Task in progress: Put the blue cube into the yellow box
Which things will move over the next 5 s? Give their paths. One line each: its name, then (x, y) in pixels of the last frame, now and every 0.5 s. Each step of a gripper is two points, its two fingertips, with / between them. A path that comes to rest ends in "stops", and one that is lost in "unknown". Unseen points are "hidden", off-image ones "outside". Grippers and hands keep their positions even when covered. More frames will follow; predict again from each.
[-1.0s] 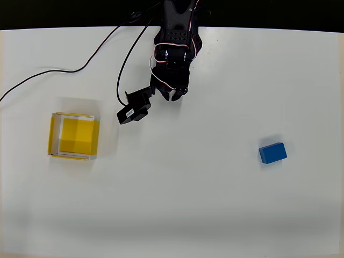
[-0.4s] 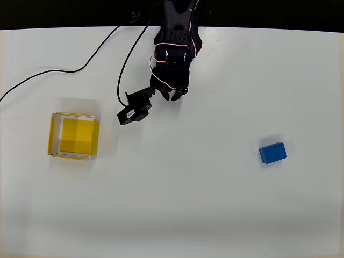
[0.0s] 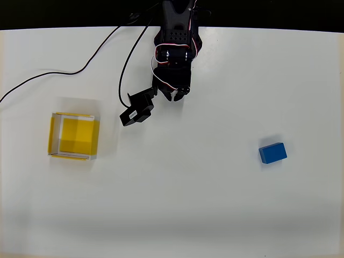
blue cube: (273, 153) (273, 153) (273, 153) (273, 153) (273, 153) (273, 154) (274, 154) (274, 154) (271, 155) (260, 164) (235, 171)
gripper: (171, 100)/(171, 100) (173, 112)/(189, 115) (200, 144)/(223, 152) (235, 149)/(262, 180) (257, 146)/(279, 180) (261, 142)/(282, 174) (262, 148)/(280, 176) (267, 147)/(283, 165) (267, 148)/(277, 158) (256, 159)/(267, 168) (256, 165)/(270, 170)

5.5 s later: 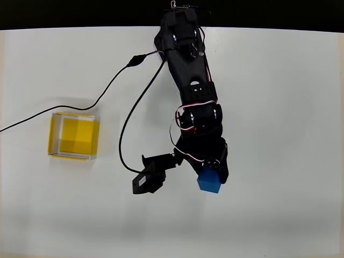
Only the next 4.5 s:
blue cube: (210, 178) (154, 163) (99, 148) (58, 135) (75, 134) (81, 133) stops
gripper: (204, 179)/(220, 184) (113, 152)/(126, 162) (54, 125)/(63, 138) (50, 134)/(57, 146) (52, 133)/(59, 147) (47, 135)/(56, 150) (104, 150)/(107, 152) (161, 128)/(161, 128) (166, 107)/(166, 107) (168, 100)/(168, 100)

